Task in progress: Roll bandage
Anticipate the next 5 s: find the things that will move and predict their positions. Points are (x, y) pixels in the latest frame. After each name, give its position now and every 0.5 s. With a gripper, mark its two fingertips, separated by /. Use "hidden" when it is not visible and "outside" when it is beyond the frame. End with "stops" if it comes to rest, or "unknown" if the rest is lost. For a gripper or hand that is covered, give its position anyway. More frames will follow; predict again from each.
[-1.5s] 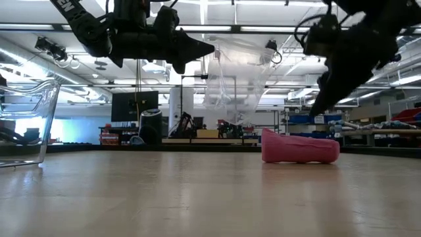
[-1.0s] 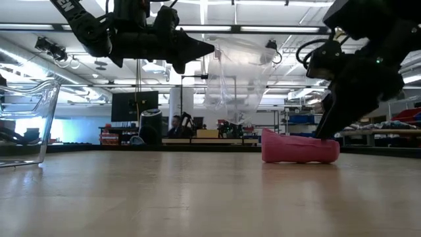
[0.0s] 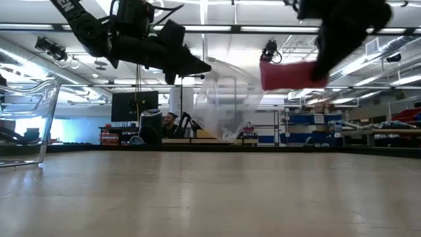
pink rolled bandage: (294, 75) (280, 66) (267, 57) (252, 59) (237, 67) (233, 66) (229, 64) (229, 63) (231, 61) (239, 57) (248, 53)
clear zipper bag: (228, 99) (228, 97) (228, 95) (223, 92) (214, 89) (213, 84) (213, 80) (214, 76) (215, 72) (219, 69) (222, 66)
robot's left gripper: (210, 68)/(210, 68) (215, 58)/(215, 58) (213, 63)/(213, 63) (214, 60)/(214, 60) (216, 56)/(216, 56) (217, 47)/(217, 47) (221, 49)/(221, 49) (212, 44)/(212, 44) (217, 39)/(217, 39) (225, 37)/(225, 37) (228, 45)/(228, 45)
robot's right gripper: (314, 83)/(313, 84) (276, 49)/(276, 48) (276, 48)/(276, 46) (275, 65)/(274, 63) (254, 69)/(253, 68) (252, 67)/(252, 68) (247, 65)/(247, 67) (243, 63)/(244, 65) (245, 65)/(246, 67) (246, 47)/(246, 48) (262, 56)/(262, 57)

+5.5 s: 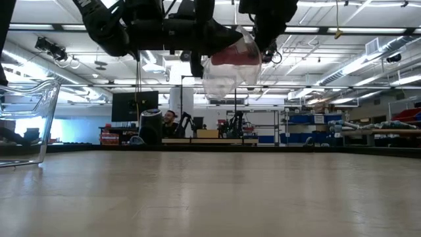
pink rolled bandage: (236, 54) (253, 59) (250, 57) (247, 56) (282, 37) (271, 43) (263, 63) (258, 86) (254, 108) (250, 131) (247, 136)
clear zipper bag: (232, 64) (247, 59) (245, 53) (244, 46) (270, 32) (272, 35) (268, 53) (263, 73) (258, 92) (252, 110) (251, 113)
robot's left gripper: (241, 37)/(241, 37) (239, 29)/(239, 29) (235, 20)/(235, 20) (231, 10)/(231, 10) (232, 18)/(232, 18) (235, 29)/(235, 29) (236, 25)/(236, 25) (235, 82)/(235, 82) (234, 87)/(234, 87) (238, 80)/(238, 80) (239, 79)/(239, 79)
robot's right gripper: (251, 59)/(251, 60) (264, 35)/(261, 42) (287, 19)/(286, 29) (280, 36)/(280, 40) (284, 7)/(284, 7) (281, 1)/(281, 1) (285, 33)/(285, 33) (296, 38)/(295, 44) (259, 48)/(258, 54) (244, 66)/(244, 70) (243, 72)/(243, 73)

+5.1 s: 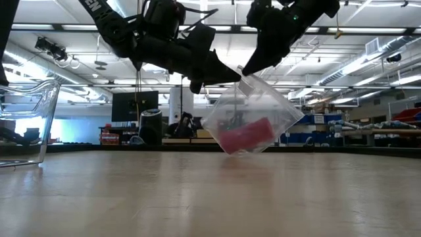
pink rolled bandage: (247, 136) (241, 135) (244, 138) (247, 140) (246, 139) (246, 138) (245, 138) (245, 136) (245, 133) (242, 121) (242, 111)
clear zipper bag: (251, 113) (248, 112) (252, 115) (255, 116) (254, 115) (252, 114) (251, 114) (249, 112) (251, 110) (249, 99) (248, 90)
robot's left gripper: (239, 78)/(239, 78) (240, 75)/(240, 75) (241, 68)/(241, 68) (245, 74)/(247, 69) (246, 74)/(248, 68) (248, 81)/(250, 76) (252, 76)/(252, 76) (254, 72)/(254, 72) (255, 69)/(255, 69) (253, 54)/(253, 54) (251, 42)/(251, 42)
robot's right gripper: (244, 74)/(244, 75) (253, 76)/(253, 76) (266, 82)/(266, 83) (264, 80)/(264, 80) (261, 78)/(261, 78) (259, 75)/(258, 76) (259, 75)/(259, 76) (263, 78)/(263, 78) (270, 80)/(270, 80) (281, 84)/(280, 85) (295, 91)/(295, 91)

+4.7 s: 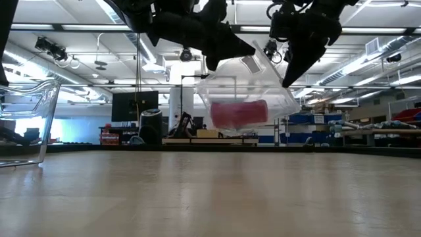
pink rolled bandage: (239, 114) (243, 110) (247, 105) (251, 101) (249, 100) (248, 98) (224, 123) (206, 142) (208, 145) stops
clear zipper bag: (247, 93) (249, 88) (251, 83) (253, 78) (251, 78) (250, 78) (229, 101) (214, 124) (218, 140) (219, 146) (219, 146)
robot's left gripper: (253, 50)/(253, 50) (249, 39)/(249, 39) (247, 44)/(247, 44) (249, 39)/(249, 39) (247, 37)/(247, 37) (244, 32)/(244, 32) (231, 64)/(231, 64) (217, 85)/(218, 81) (170, 77)/(163, 73) (79, 71)/(58, 68) (47, 82)/(18, 81)
robot's right gripper: (286, 87)/(286, 87) (298, 92)/(298, 92) (295, 71)/(294, 73) (288, 68)/(288, 69) (291, 68)/(291, 68) (297, 72)/(297, 72) (296, 58)/(295, 61) (295, 48)/(293, 52) stops

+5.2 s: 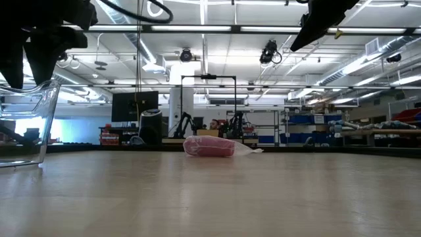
pink rolled bandage: (209, 147) (209, 147) (209, 147) hidden hidden hidden hidden hidden hidden hidden (224, 38)
clear zipper bag: (219, 146) (219, 146) (219, 146) (219, 146) hidden hidden hidden hidden hidden hidden (220, 30)
clear plastic bin: (16, 124) (9, 122) (54, 115) (135, 91) (159, 96) (164, 97) stops
bagged blue rolled bandage: hidden hidden hidden (128, 135) (150, 144) (155, 146) stops
robot's left gripper: (42, 89)/(16, 88) (40, 116)/(26, 116) (128, 108)/(127, 108) (201, 104)/(201, 104) (207, 99)/(207, 97) (205, 38)/(205, 30) (193, 18)/(189, 2) (188, 18)/(183, 1) (184, 12)/outside (168, 20)/(165, 7) (160, 31)/(159, 21)
robot's right gripper: (295, 46)/(292, 50) (294, 45)/(292, 50) (294, 46)/(292, 49) (295, 46)/(293, 50) (282, 47)/(282, 53) (254, 114)/(260, 119) (244, 150)/(254, 154) (229, 149)/(235, 154) (225, 124)/(225, 125) (237, 37)/(237, 37) outside

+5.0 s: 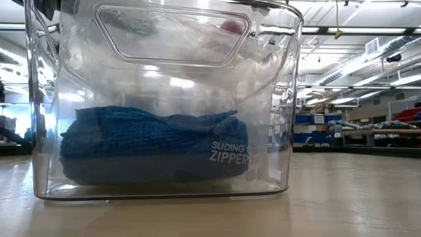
pink rolled bandage: (224, 38) hidden (200, 43) (198, 59) (213, 97) (207, 105) (207, 105) (207, 105) (207, 105) (212, 106) (228, 112)
clear zipper bag: (220, 30) hidden (197, 32) (196, 43) (197, 74) (196, 84) (196, 84) (196, 84) (196, 84) (200, 88) (214, 99)
clear plastic bin: (164, 97) (164, 97) (164, 97) (164, 97) (164, 97) (164, 97) (164, 97) (164, 97) (163, 97) (170, 100) (192, 110)
bagged blue rolled bandage: (155, 146) (155, 146) (155, 146) (155, 146) (155, 146) (155, 146) (155, 146) (155, 146) (154, 146) (160, 145) (182, 145)
robot's left gripper: (160, 32)/(159, 21) (160, 33)/(159, 23) (160, 33)/(159, 23) (160, 33)/(159, 23) (158, 36)/(157, 26) (158, 38)/(157, 29) (156, 42)/(155, 34) (155, 49)/(155, 42) (157, 57)/(158, 51) (159, 56)/(158, 49) (160, 51)/(160, 44)
robot's right gripper: (230, 0)/(230, 0) (226, 2)/(226, 2) outside outside (212, 14)/(212, 14) outside/(198, 15) outside outside/(265, 15) outside/(271, 24) (278, 19)/(263, 43) (248, 62)/(248, 63)

